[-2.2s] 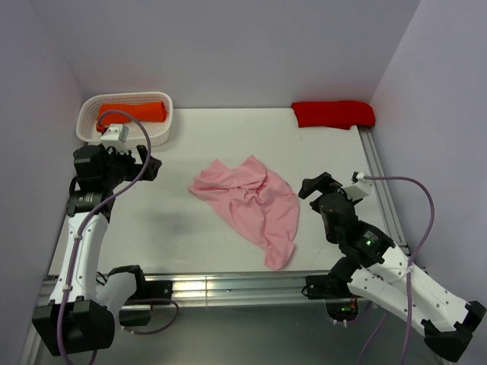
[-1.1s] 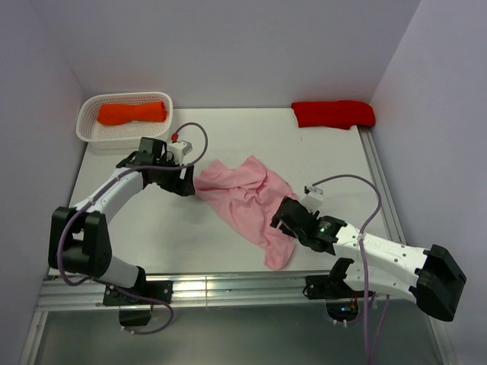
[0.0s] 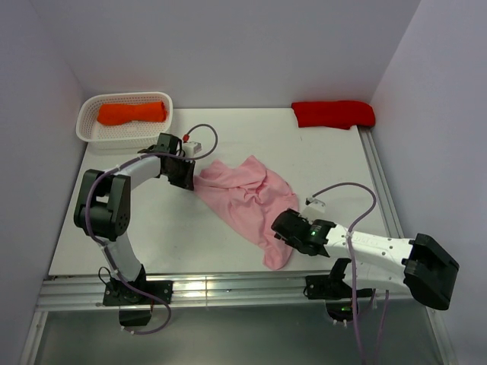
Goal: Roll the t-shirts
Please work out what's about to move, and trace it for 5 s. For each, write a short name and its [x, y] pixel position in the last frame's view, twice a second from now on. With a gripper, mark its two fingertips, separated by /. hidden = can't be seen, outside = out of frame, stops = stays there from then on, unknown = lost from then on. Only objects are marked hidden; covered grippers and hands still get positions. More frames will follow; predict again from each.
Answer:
pink t-shirt: [253, 203] [253, 203] [253, 203] [253, 203] [253, 203] [253, 203] [253, 203] [250, 195] [265, 181] [265, 176] [253, 104]
robot's left gripper: [192, 188]/[193, 189] [192, 188]/[192, 188] [192, 185]/[192, 185] [191, 186]/[191, 186] [191, 186]/[191, 186] [191, 186]/[191, 186] [191, 186]/[191, 186] [180, 170]/[180, 170] [158, 151]/[158, 151] [167, 122]/[167, 122] [156, 81]/[156, 81]
robot's right gripper: [281, 232]/[298, 240] [275, 229]/[292, 236] [276, 226]/[293, 233] [276, 205]/[284, 207] [271, 215]/[284, 217] [279, 199]/[291, 202] [289, 205]/[291, 205] [301, 188]/[301, 188] [333, 164]/[333, 164] [329, 129]/[329, 129] [321, 59]/[321, 59]

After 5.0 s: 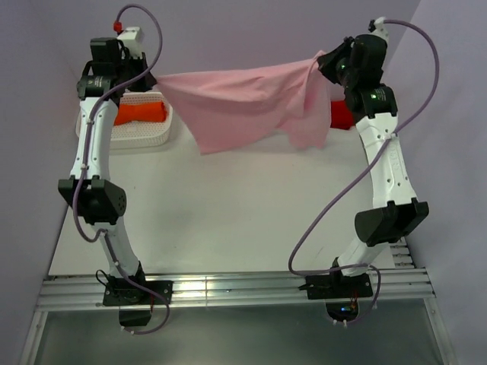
pink t-shirt: [253, 103] [252, 120] [245, 161] [243, 170] [243, 170] [244, 170] [245, 170] [245, 170] [245, 170] [246, 173] [248, 178]
robot's left gripper: [156, 81]/[156, 81] [161, 153]/[161, 153] [161, 204]/[161, 204] [164, 199]/[164, 199] [165, 199]/[165, 199] [165, 199]/[165, 199] [162, 204]/[162, 204] [163, 204]/[163, 204] [163, 205]/[163, 205] [163, 205]/[163, 205] [160, 210]/[160, 210]
robot's right gripper: [321, 59]/[321, 59] [314, 143]/[314, 143] [315, 181]/[315, 181] [305, 175]/[317, 185] [288, 209]/[297, 215] [295, 210]/[295, 211] [297, 206]/[303, 210] [290, 211]/[297, 216] [290, 206]/[294, 210] [299, 205]/[299, 205] [310, 221]/[310, 221]

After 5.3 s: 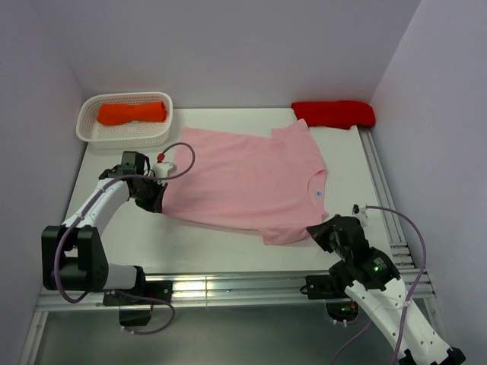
pink t-shirt: [250, 182] [250, 181] [249, 174] [249, 170] stops
robot's left gripper: [161, 211]/[161, 211] [168, 196]/[168, 196] [166, 185]/[166, 185] [168, 179]/[168, 179] [168, 177]/[168, 177] [165, 174]/[165, 174] [169, 176]/[169, 176] [168, 172]/[172, 173] [160, 165]/[176, 169] [161, 187]/[174, 190] [160, 186]/[173, 190]
robot's right gripper: [308, 229]/[308, 229] [306, 222]/[306, 222] [312, 204]/[312, 204] [309, 194]/[309, 194] [311, 193]/[311, 193] [314, 187]/[314, 187] [313, 186]/[313, 186] [311, 181]/[311, 181] [313, 176]/[313, 176] [314, 175]/[314, 175] [310, 170]/[319, 177]

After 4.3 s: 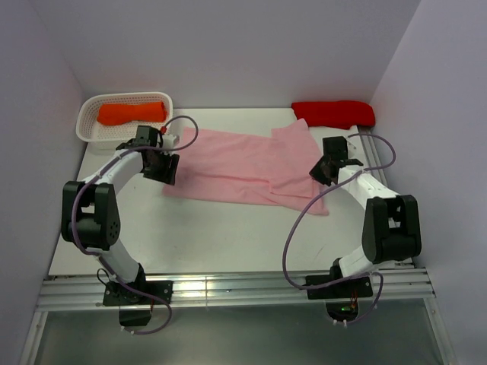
robot's left gripper: [162, 180]/[174, 183] [160, 187]/[173, 190] [160, 187]/[172, 190] [160, 187]/[172, 190] [160, 187]/[172, 191] [156, 188]/[173, 194] [156, 187]/[173, 191] [161, 192]/[175, 193] [166, 190]/[168, 191] stops
robot's right gripper: [315, 177]/[315, 177] [309, 171]/[318, 178] [306, 193]/[313, 198] [309, 197]/[309, 197] [304, 159]/[304, 159] [300, 159]/[309, 165] [315, 186]/[325, 195] [314, 205]/[323, 215] [318, 208]/[326, 217] [329, 197]/[331, 199] [323, 199]/[336, 210]

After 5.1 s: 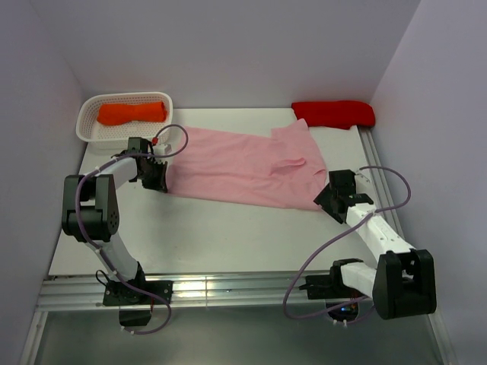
pink t-shirt: [250, 167] [250, 167] [248, 170] [246, 185] [245, 193] stops
robot's left gripper: [166, 191]/[166, 191] [166, 191]/[166, 191] [164, 195]/[164, 195] [159, 211]/[159, 211] [153, 218]/[157, 220] [145, 177]/[161, 183] [173, 151]/[184, 160] [174, 143]/[183, 152] [178, 151]/[180, 154] stops
robot's right gripper: [320, 203]/[334, 214] [320, 208]/[325, 214] [324, 206]/[324, 206] [322, 226]/[322, 226] [320, 233]/[325, 239] [320, 211]/[327, 219] [317, 160]/[325, 166] [318, 152]/[325, 158] [315, 147]/[322, 152] [306, 142]/[315, 148] [302, 138]/[312, 145]

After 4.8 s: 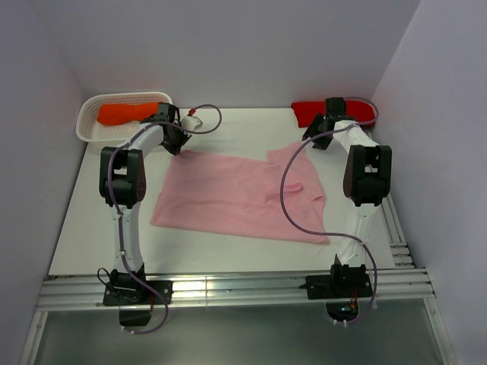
pink t-shirt: [245, 195] [245, 195] [245, 195] [244, 193] [243, 196] [242, 201] [241, 206] stops
robot's left gripper: [179, 152]/[179, 152] [179, 153]/[179, 153] [178, 152]/[178, 152] [176, 147]/[176, 147] [174, 156]/[174, 156] [169, 168]/[169, 168] [167, 181]/[167, 181] [168, 185]/[168, 185] [166, 186]/[167, 186] [164, 178]/[164, 178] [163, 174]/[163, 174]
robot's right gripper: [303, 140]/[313, 147] [294, 141]/[305, 147] [301, 150]/[301, 150] [306, 142]/[306, 142] [307, 158]/[307, 158] [308, 175]/[308, 175] [305, 193]/[305, 193] [305, 207]/[305, 207] [303, 209]/[303, 209] [303, 210]/[303, 210] [304, 204]/[304, 204]

